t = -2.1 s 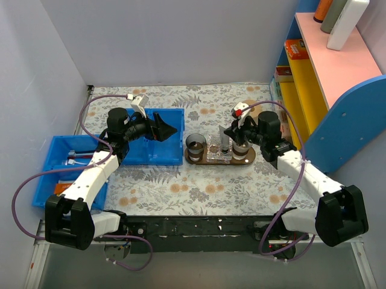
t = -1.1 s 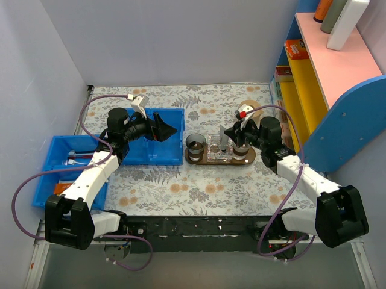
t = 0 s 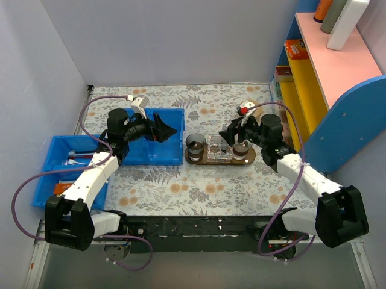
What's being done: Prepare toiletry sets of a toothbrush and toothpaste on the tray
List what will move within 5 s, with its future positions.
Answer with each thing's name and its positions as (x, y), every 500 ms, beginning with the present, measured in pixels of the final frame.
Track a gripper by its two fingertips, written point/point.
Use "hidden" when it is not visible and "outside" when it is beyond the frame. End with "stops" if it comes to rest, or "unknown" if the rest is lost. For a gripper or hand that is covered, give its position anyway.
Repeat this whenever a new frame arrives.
robot's left gripper: (163, 126)/(176, 130) (144, 117)/(162, 113) (110, 116)/(126, 98) (79, 165)/(85, 143) (67, 180)/(66, 161) (73, 188)/(72, 180) (80, 193)/(79, 187) (84, 197)/(84, 191) (84, 192)/(84, 185) (86, 194)/(86, 185) (86, 194)/(86, 185)
robot's right gripper: (220, 131)/(231, 121) (227, 111)/(242, 102) (228, 93)/(241, 89) (234, 94)/(243, 92) (243, 91)/(251, 89) (250, 89)/(257, 88) (252, 88)/(259, 87) stops

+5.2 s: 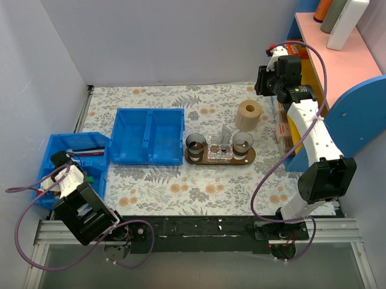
yellow toothpaste tube: hidden hidden (71, 190) (69, 186) hidden (89, 105) (109, 105) (134, 116) (147, 126) (156, 128) (164, 129)
robot's left gripper: (86, 194)/(85, 185) (86, 191)/(86, 187) (83, 188)/(83, 184) (78, 186)/(78, 181) (70, 174)/(72, 169) (81, 137)/(85, 133) (119, 117)/(124, 116) (135, 138)/(140, 138) (144, 145)/(148, 146) (151, 143)/(155, 145) (159, 147)/(163, 149)
robot's right gripper: (256, 87)/(262, 86) (255, 87)/(262, 86) (254, 87)/(260, 87) (253, 87)/(259, 86) (253, 85)/(259, 85) (252, 84)/(258, 83) (219, 83)/(229, 79) (178, 111)/(186, 104) (169, 120)/(177, 113) (170, 106)/(178, 100) (174, 109)/(181, 105)

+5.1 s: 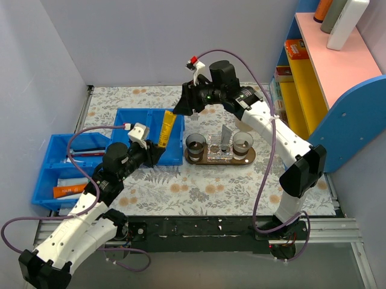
yellow toothpaste tube: (166, 129) (168, 129) (172, 130) (203, 122) (219, 118) (212, 124) (214, 127) (215, 129) (215, 131) (215, 133) (216, 136)
robot's left gripper: (160, 146)/(164, 148) (162, 146)/(166, 148) (153, 142)/(173, 150) (151, 127)/(172, 130) (146, 127)/(168, 128) (149, 129)/(171, 132) (154, 130)/(175, 135) (155, 131)/(176, 137) stops
robot's right gripper: (173, 111)/(179, 107) (170, 118)/(170, 117) (174, 118)/(174, 118) (215, 93)/(215, 93) (225, 109)/(225, 109) (210, 115)/(210, 115) (210, 117)/(210, 117) (213, 118)/(213, 118) (213, 121)/(213, 121) (213, 124)/(213, 124) (215, 128)/(215, 128)

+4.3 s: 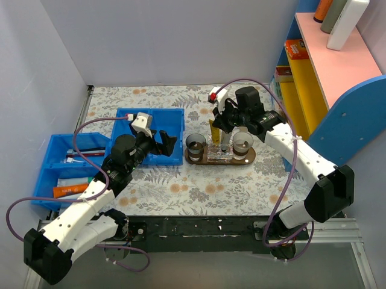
yellow toothpaste tube: (215, 132) (216, 135) (215, 136) (215, 138) stops
robot's left gripper: (157, 131)/(177, 137) (157, 131)/(177, 137) (158, 132)/(178, 138) (159, 132)/(179, 139) (160, 133)/(179, 139) (160, 133)/(180, 140) (161, 133)/(180, 140) (161, 133)/(180, 140) (149, 135)/(170, 136) (107, 128)/(120, 113) (86, 149)/(90, 135)
robot's right gripper: (213, 123)/(213, 123) (214, 127)/(214, 127) (214, 127)/(214, 127) (213, 129)/(213, 129) (213, 131)/(213, 131) (212, 133)/(214, 129) (211, 132)/(215, 127) (212, 127)/(217, 120) (224, 110)/(229, 106) (241, 102)/(245, 101) (245, 109)/(247, 108)

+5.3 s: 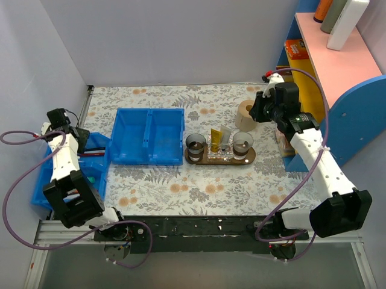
red toothbrush: (85, 155) (85, 155) (85, 155) (85, 155) (85, 157) (84, 157) (81, 153) (76, 142) (82, 126) (114, 103) (145, 123)
robot's left gripper: (85, 147)/(87, 139) (90, 149)/(91, 145) (91, 159)/(92, 153) (93, 158)/(94, 153) (95, 162)/(96, 157) (95, 160)/(95, 158) (90, 156)/(91, 154) (84, 148)/(84, 146) (87, 135)/(88, 133) (125, 113)/(127, 112) (169, 130)/(170, 130)
robot's right gripper: (250, 112)/(252, 112) (251, 115)/(253, 115) (252, 111)/(254, 110) (252, 108)/(254, 107) (252, 108)/(254, 108) (252, 108)/(254, 107) (252, 107)/(254, 107) (252, 107)/(254, 106) (254, 105)/(255, 105) (240, 98)/(243, 97) (203, 112)/(208, 108)

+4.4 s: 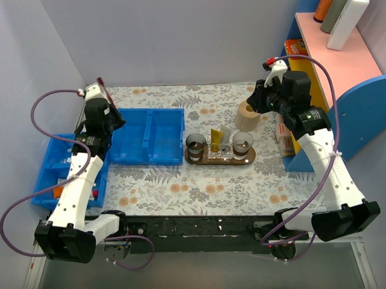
red toothbrush: (109, 99) (141, 120) (172, 141) (191, 154) (191, 154) (192, 154) (192, 155) (194, 153) (210, 146) (237, 139) (240, 138)
robot's left gripper: (116, 115)/(118, 114) (165, 124)/(167, 125) (185, 161)/(186, 162) (188, 168)/(189, 169) (188, 168)/(189, 170) (188, 169)/(189, 170) (188, 169)/(189, 171) (186, 166)/(190, 173) (176, 154)/(188, 168) (170, 149)/(185, 159) (159, 147)/(177, 151)
robot's right gripper: (247, 100)/(249, 99) (205, 109)/(210, 105) (202, 124)/(207, 118) (199, 131)/(203, 126) (197, 135)/(200, 131) (194, 135)/(196, 133) (194, 135)/(195, 134) (195, 135)/(196, 134) (214, 127)/(216, 125) (246, 129)/(249, 128) (246, 126)/(249, 125)

